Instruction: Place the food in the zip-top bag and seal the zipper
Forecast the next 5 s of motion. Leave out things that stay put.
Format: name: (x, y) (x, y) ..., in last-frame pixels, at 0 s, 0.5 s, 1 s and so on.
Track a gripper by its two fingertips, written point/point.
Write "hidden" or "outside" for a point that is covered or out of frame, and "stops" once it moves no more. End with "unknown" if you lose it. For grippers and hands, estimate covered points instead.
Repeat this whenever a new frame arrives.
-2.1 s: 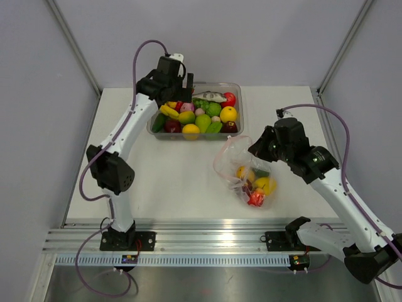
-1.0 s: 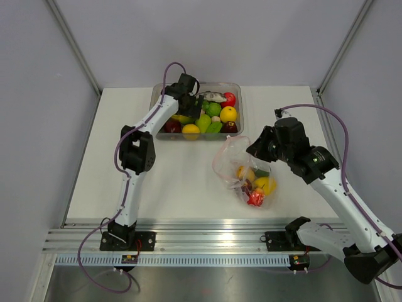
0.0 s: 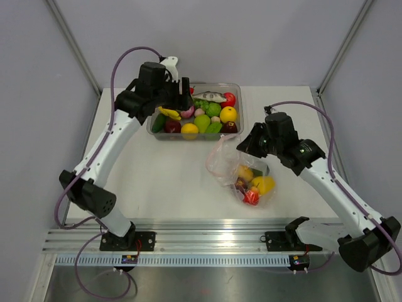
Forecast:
yellow-green mango: (187, 101) (209, 131) (224, 160) (233, 171) (235, 174) (233, 175) (231, 175) (230, 176) (230, 175) stops
dark purple round fruit: hidden hidden (170, 94) (170, 94) (170, 94) (170, 94) hidden hidden (175, 96) (181, 106) (191, 113)
robot's left gripper: (177, 100)/(193, 103) (205, 146)/(218, 150) (218, 152)/(235, 157) (189, 113)/(207, 118) (161, 96)/(181, 93) (158, 95)/(176, 91) (163, 95)/(177, 93) (166, 95)/(174, 94) (168, 95)/(176, 95) (174, 105)/(181, 105) (184, 105)/(185, 105)
robot's right gripper: (238, 147)/(238, 147) (230, 139)/(230, 139) (237, 145)/(237, 145) (244, 153)/(245, 153) (246, 154)/(246, 155) (241, 153)/(242, 153) (236, 153)/(236, 153) (234, 152)/(234, 152) (233, 151)/(234, 151) (227, 148)/(228, 148) (229, 147)/(229, 147)

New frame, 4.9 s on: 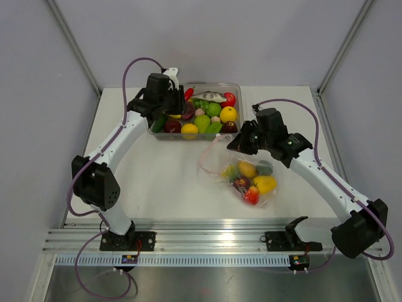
dark purple round fruit: (188, 109) (199, 124) (203, 128) stops
robot's left gripper: (180, 107)/(187, 107) (183, 105)/(185, 105) (179, 113)/(187, 114) (174, 108)/(190, 110) (164, 107)/(177, 104) (167, 109)/(179, 104) (162, 114)/(173, 109) (163, 112)/(174, 108) (164, 113)/(169, 111) (155, 102)/(161, 101) (154, 119)/(160, 120)

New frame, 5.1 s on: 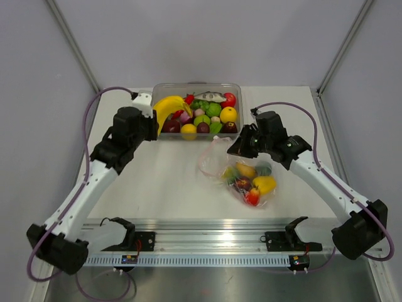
clear zip-top bag: (239, 172) (241, 172) (243, 172) (242, 176) (240, 179) (239, 181) (239, 181) (238, 179) (231, 168) (228, 165) (227, 165)
yellow banana bunch: (171, 111) (191, 132) (213, 150) (220, 161) (224, 171) (226, 175) (226, 175) (225, 173) (223, 162) (221, 158) (220, 158)
robot's left gripper: (152, 124)/(159, 125) (183, 158)/(188, 161) (197, 153)/(202, 156) (216, 159)/(220, 163) (212, 154)/(223, 163) (196, 165)/(207, 170) (191, 170)/(201, 170) (207, 168)/(207, 168) (206, 150)/(206, 150) (203, 153)/(203, 153) (200, 154)/(200, 154)
robot's right gripper: (229, 151)/(229, 151) (229, 151)/(230, 151) (228, 153)/(229, 153) (228, 153)/(228, 154) (232, 157)/(232, 157) (234, 156)/(234, 156) (240, 164)/(242, 165) (232, 172)/(240, 172) (219, 181)/(229, 175) (208, 181)/(219, 174) (209, 181)/(215, 177)

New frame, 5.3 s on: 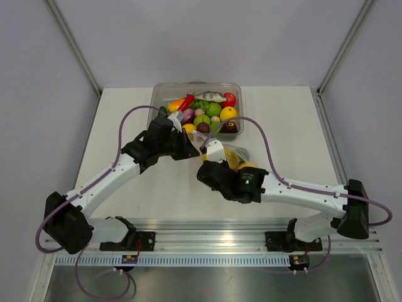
clear zip-top bag: (227, 164) (219, 154) (216, 152) (224, 162) (231, 173) (236, 170) (237, 161) (236, 152) stops
yellow-green mango: hidden hidden (210, 161) (221, 170) (233, 179) (236, 177) (237, 172) (238, 165) stops
yellow banana bunch: (220, 159) (214, 144) (212, 141) (218, 155) (224, 168) (227, 168) (227, 162) (227, 155) stops
robot's left gripper: (199, 153)/(199, 153) (200, 124)/(200, 124) (190, 149)/(205, 148) (173, 139)/(189, 142) (191, 156)/(204, 170) (208, 163)/(219, 177) (221, 152)/(221, 152) (227, 137)/(227, 137) (223, 140)/(223, 140) (222, 141)/(222, 141) (220, 138)/(227, 141)
robot's right gripper: (213, 174)/(214, 173) (221, 140)/(221, 140) (232, 154)/(232, 154) (237, 161)/(237, 161) (240, 166)/(240, 166) (244, 165)/(245, 165) (249, 144)/(251, 143) (244, 136)/(260, 130) (254, 152)/(270, 150) (251, 160)/(267, 158) (248, 158)/(248, 158)

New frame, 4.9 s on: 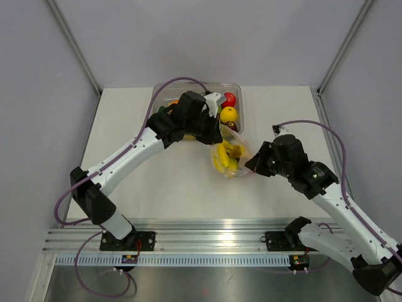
yellow-green mango: (232, 165) (241, 165) (245, 166) (246, 166) (247, 166) (247, 166) (243, 165) (235, 165) (230, 162) (228, 160) (227, 161)
yellow banana bunch: (223, 155) (228, 157) (231, 158) (231, 158) (231, 159) (231, 158) (227, 156) (220, 157) (217, 154) (216, 155) (215, 159)
robot's left gripper: (222, 140)/(222, 140) (197, 130)/(214, 145) (189, 150)/(200, 169) (201, 140)/(209, 158) (209, 140)/(213, 159) (212, 146)/(214, 156) (211, 145)/(211, 147) (211, 138)/(211, 140) (212, 128)/(212, 130) (212, 134)/(212, 136) (213, 131)/(214, 145)
robot's right gripper: (247, 164)/(247, 164) (251, 143)/(251, 143) (251, 143)/(251, 143) (253, 144)/(253, 144) (253, 144)/(253, 144) (252, 145)/(252, 145) (255, 143)/(255, 143) (254, 138)/(267, 136) (244, 129)/(256, 120) (231, 126)/(241, 115) (232, 124)/(232, 124)

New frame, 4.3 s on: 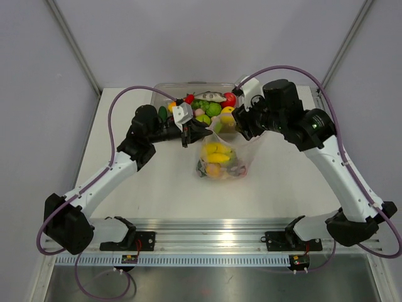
clear zip-top bag: (227, 150) (228, 153) (228, 156) (229, 157) (228, 157) (229, 157) (226, 160) (224, 161) (224, 162) (223, 164) (223, 166)
yellow-green mango: (228, 159) (228, 160) (227, 161) (226, 162) (226, 161) (227, 160) (224, 163) (222, 165) (222, 165) (221, 167) (220, 168)
yellow banana bunch: (216, 153) (215, 157) (214, 161) (212, 162) (211, 160) (213, 159) (212, 160) (212, 161) (211, 162) (209, 165) (206, 168)
robot's left gripper: (212, 129)/(213, 131) (213, 135)/(213, 137) (209, 135)/(210, 153) (204, 140)/(207, 155) (209, 138)/(211, 149) (210, 143)/(211, 144) (207, 142)/(207, 143) (207, 145)/(207, 146) (207, 145)/(207, 146) (206, 146)/(206, 147) (204, 142)/(204, 154)
robot's right gripper: (236, 128)/(247, 118) (230, 124)/(235, 119) (234, 129)/(234, 129) (232, 129)/(232, 129) (232, 129)/(232, 129) (226, 130)/(230, 126) (207, 140)/(212, 129) (201, 145)/(204, 137) (198, 141)/(200, 136) (196, 139)/(197, 139) (199, 144)/(199, 143)

